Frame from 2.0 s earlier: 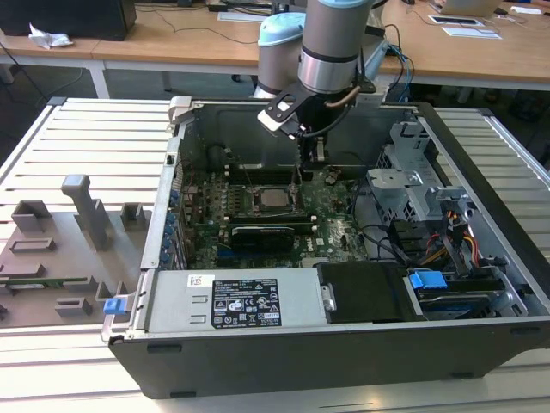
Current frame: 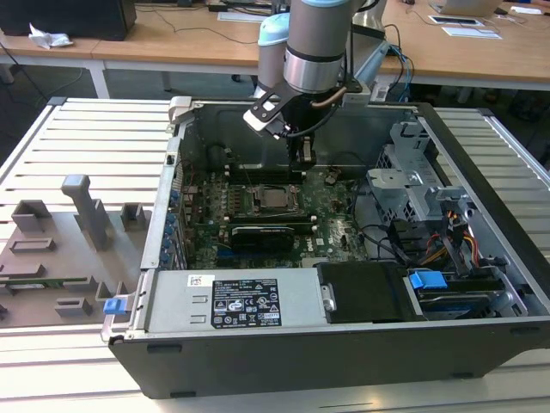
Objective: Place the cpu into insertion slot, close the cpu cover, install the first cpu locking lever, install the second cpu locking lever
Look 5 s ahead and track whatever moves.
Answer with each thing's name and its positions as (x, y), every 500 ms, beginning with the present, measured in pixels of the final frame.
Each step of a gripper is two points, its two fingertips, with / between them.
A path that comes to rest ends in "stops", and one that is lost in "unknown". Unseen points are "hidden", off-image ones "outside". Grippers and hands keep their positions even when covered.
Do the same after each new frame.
metal CPU socket cover: (290, 187) (288, 187) (286, 187) (285, 188) (283, 188) (281, 189) (279, 190) (278, 192) (276, 194) stops
gripper: (294, 179)/(294, 179) (291, 179)/(291, 179) (288, 179)/(288, 179) (285, 180)/(285, 180) (280, 181)/(280, 181) (277, 183)/(276, 183) (274, 185)/(274, 185) (268, 188)/(268, 188) (263, 191)/(263, 190) (258, 192)/(258, 192) (256, 194)/(256, 194)

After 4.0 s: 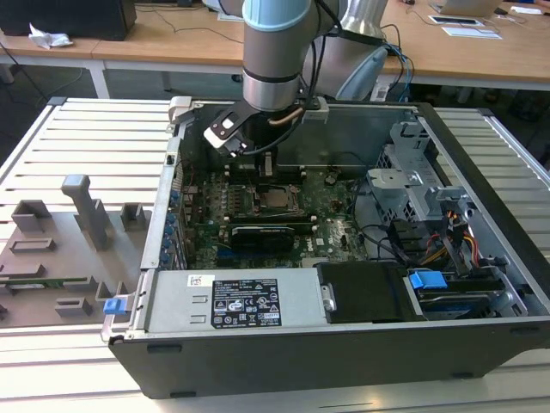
gripper: (263, 191)/(263, 190) (258, 192)/(258, 192) (256, 194)/(256, 194) (256, 194)/(256, 194) (256, 196)/(256, 195) (256, 195)/(256, 194) (256, 192)/(256, 192) (257, 199)/(257, 199) (267, 200)/(267, 200) (277, 199)/(277, 199) (279, 184)/(279, 183)

